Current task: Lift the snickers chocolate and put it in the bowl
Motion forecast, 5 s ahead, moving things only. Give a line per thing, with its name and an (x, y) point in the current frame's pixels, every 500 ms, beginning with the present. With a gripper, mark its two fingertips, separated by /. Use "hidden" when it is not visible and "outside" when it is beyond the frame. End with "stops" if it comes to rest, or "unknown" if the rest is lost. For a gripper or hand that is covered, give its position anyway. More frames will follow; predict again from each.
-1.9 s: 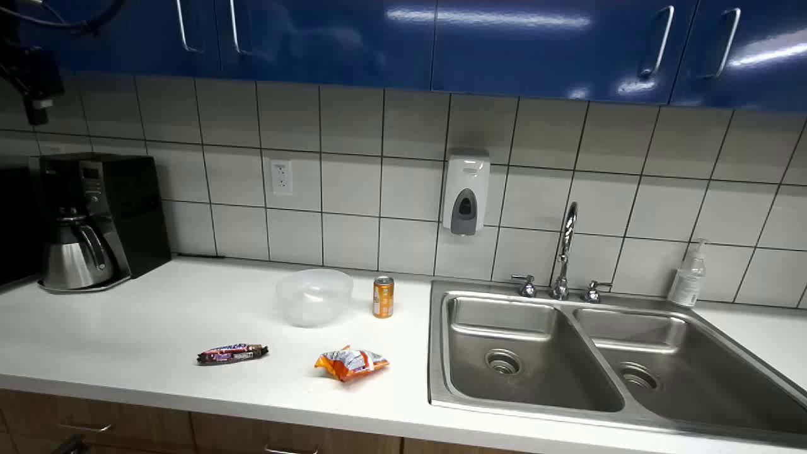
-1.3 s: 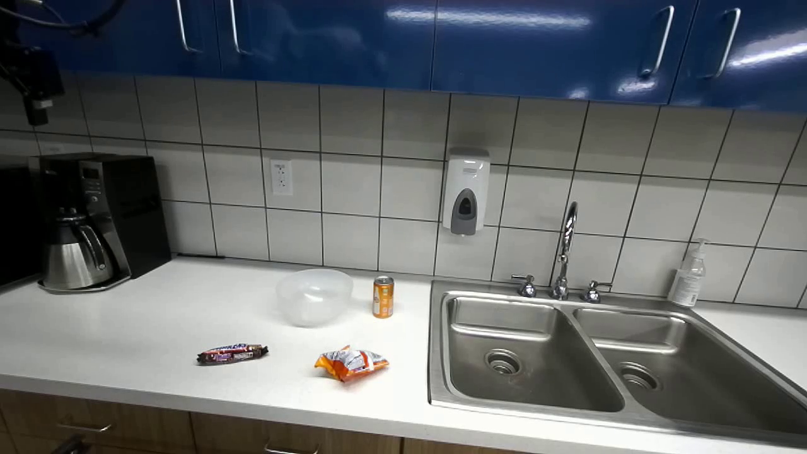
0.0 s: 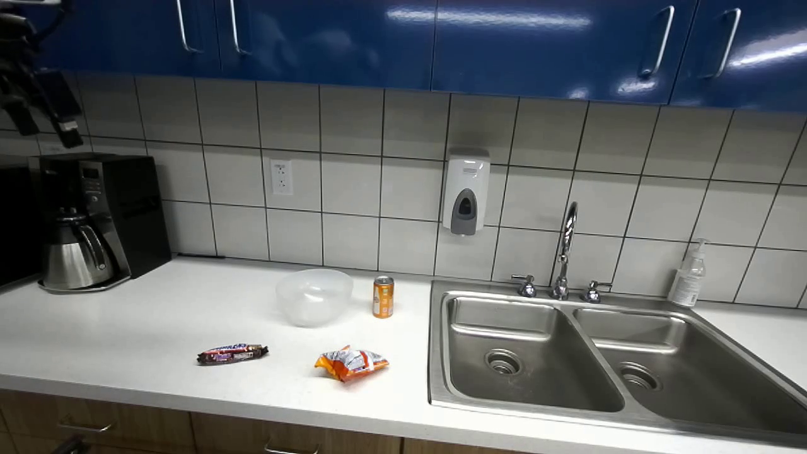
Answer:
gripper: (77, 144)/(33, 134) (101, 167)/(74, 155) (123, 195)/(109, 179) (133, 211)/(132, 193) (128, 219)/(134, 199) (130, 228)/(136, 207) (115, 231)/(124, 210) (126, 235)/(143, 215) (172, 255)/(189, 236) (204, 273)/(215, 257) (224, 284)/(227, 270)

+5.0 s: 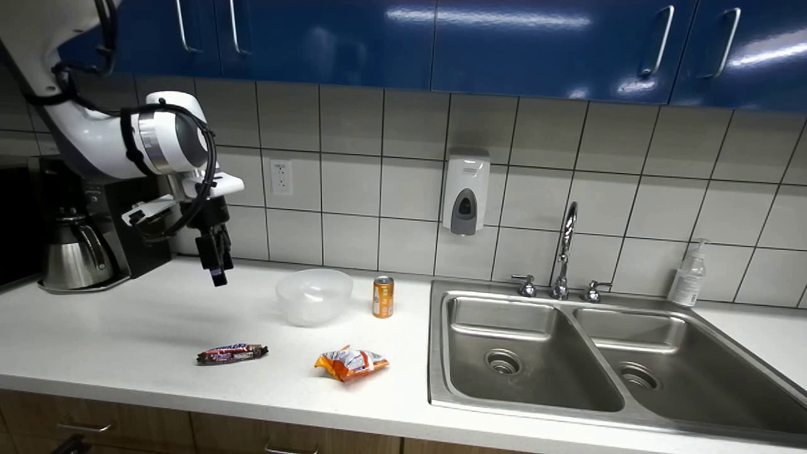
snickers chocolate bar: (232, 354) (232, 354) (232, 354) (232, 354) (232, 354) (232, 354) (233, 353) (235, 349) (234, 340) (230, 314) (243, 286)
gripper: (224, 284)/(227, 270) (225, 303)/(226, 288) (226, 323)/(227, 307) (230, 339)/(232, 322) (234, 349)/(236, 332) (238, 355)/(241, 338) (244, 356)/(247, 342) (249, 353)/(250, 347) (248, 346)/(249, 342) (241, 317)/(241, 313) (256, 288)/(255, 284)

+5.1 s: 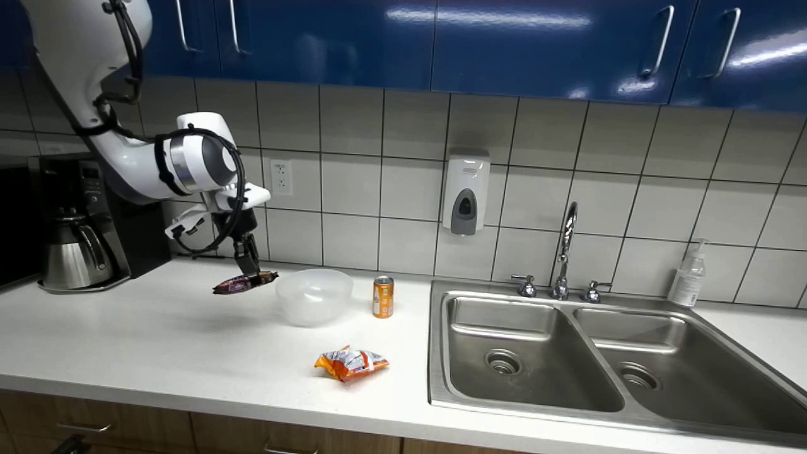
snickers chocolate bar: (245, 282) (270, 267) (289, 256) (305, 254) (317, 255) (319, 262) (325, 285) (321, 299) stops
gripper: (258, 284)/(258, 280) (282, 269)/(282, 265) (303, 256)/(303, 252) (315, 257)/(315, 253) (329, 259)/(328, 255) (330, 265)/(329, 262) (328, 272)/(326, 267) (328, 273)/(324, 260) (317, 269)/(312, 254) (291, 268)/(284, 254) (255, 260)/(245, 248)

